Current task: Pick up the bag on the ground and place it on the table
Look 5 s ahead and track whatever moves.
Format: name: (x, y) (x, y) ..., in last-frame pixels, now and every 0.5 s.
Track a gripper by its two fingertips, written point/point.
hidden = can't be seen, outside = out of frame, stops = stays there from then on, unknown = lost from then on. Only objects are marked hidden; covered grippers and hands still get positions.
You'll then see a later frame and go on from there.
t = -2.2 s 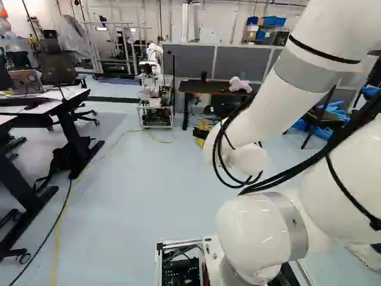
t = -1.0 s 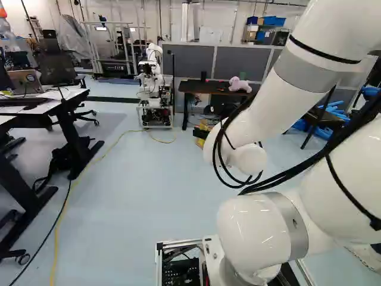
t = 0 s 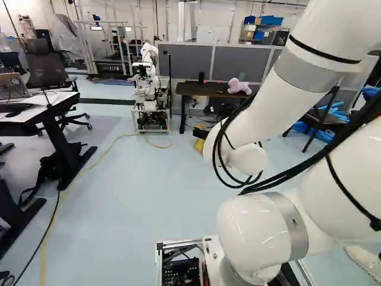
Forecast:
tan tote bag with yellow and green print: (207, 142) (201, 148) (200, 154) (200, 160) (201, 168) (203, 177) (204, 186) (205, 193) stops

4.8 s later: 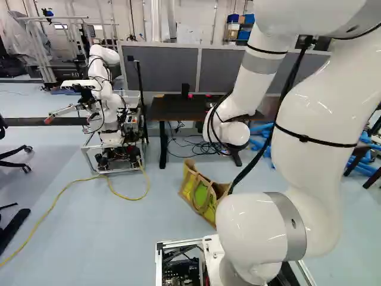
robot's right gripper: (202, 130)/(225, 131) (204, 133)/(225, 134) (206, 136)/(226, 137) (199, 144)/(217, 143) (192, 154)/(209, 150) (188, 163)/(203, 156) (190, 168)/(204, 160) (191, 173)/(206, 165) (193, 178)/(207, 170) (194, 184)/(208, 175) (196, 190)/(209, 180)

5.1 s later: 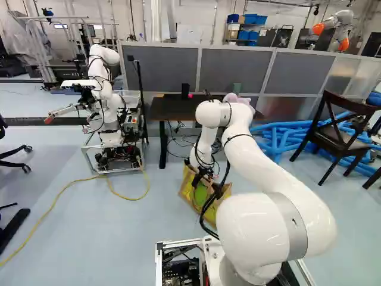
tan tote bag with yellow and green print: (205, 193) (205, 193) (205, 193) (205, 193) (205, 192) (205, 191) (205, 188) (205, 187) stops
robot's right gripper: (196, 191)/(209, 181) (198, 195)/(211, 185) (201, 195)/(214, 186) (205, 194)/(211, 190) (208, 192)/(208, 191) (208, 189)/(209, 189) (208, 186)/(209, 186) (208, 185)/(209, 184) stops

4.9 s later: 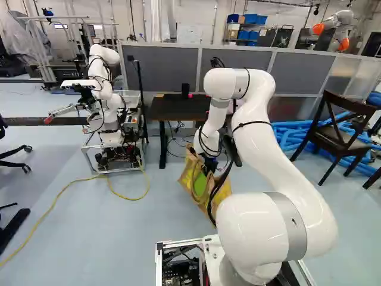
tan tote bag with yellow and green print: (205, 185) (206, 184) (206, 183) (207, 182) (208, 179) (210, 176) (211, 173) (211, 173) (209, 170) (208, 166) (208, 160)
robot's right gripper: (208, 182)/(209, 181) (208, 182)/(209, 182) (209, 182)/(210, 182) (209, 178)/(210, 178) (210, 175)/(211, 175) (212, 173)/(213, 173) (213, 168)/(213, 168) (210, 164)/(211, 164) (208, 161)/(209, 161) (206, 156)/(207, 156) (206, 150)/(207, 150)

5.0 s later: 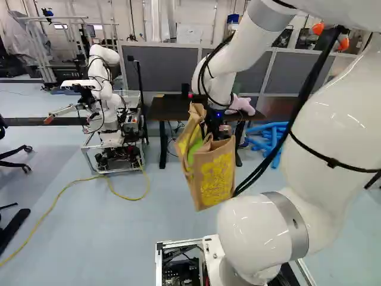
tan tote bag with yellow and green print: (208, 160) (208, 155) (210, 152) (210, 146) (211, 139) (212, 132) (213, 123) (214, 113) (214, 109) stops
robot's right gripper: (206, 150)/(207, 150) (207, 146)/(208, 146) (209, 142)/(210, 142) (210, 134)/(211, 134) (211, 127)/(212, 127) (211, 118)/(212, 118) (212, 109)/(213, 109) (212, 99)/(213, 99) stops

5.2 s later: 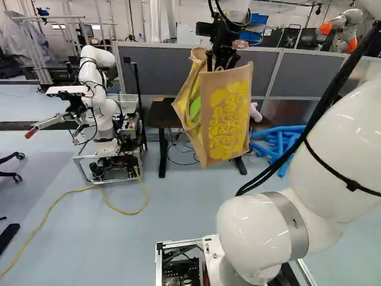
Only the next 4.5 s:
tan tote bag with yellow and green print: (214, 109) (215, 109) (215, 109) (214, 109) (215, 109) (214, 108) (211, 106) (208, 104) (205, 102) (204, 102)
robot's right gripper: (213, 97)/(214, 97) (213, 97)/(214, 97) (213, 97)/(214, 97) (213, 97)/(214, 97) (213, 97)/(214, 97) (212, 96)/(213, 96) (210, 94)/(211, 94) (207, 92)/(208, 92) (203, 91)/(204, 91) (204, 91)/(205, 92)

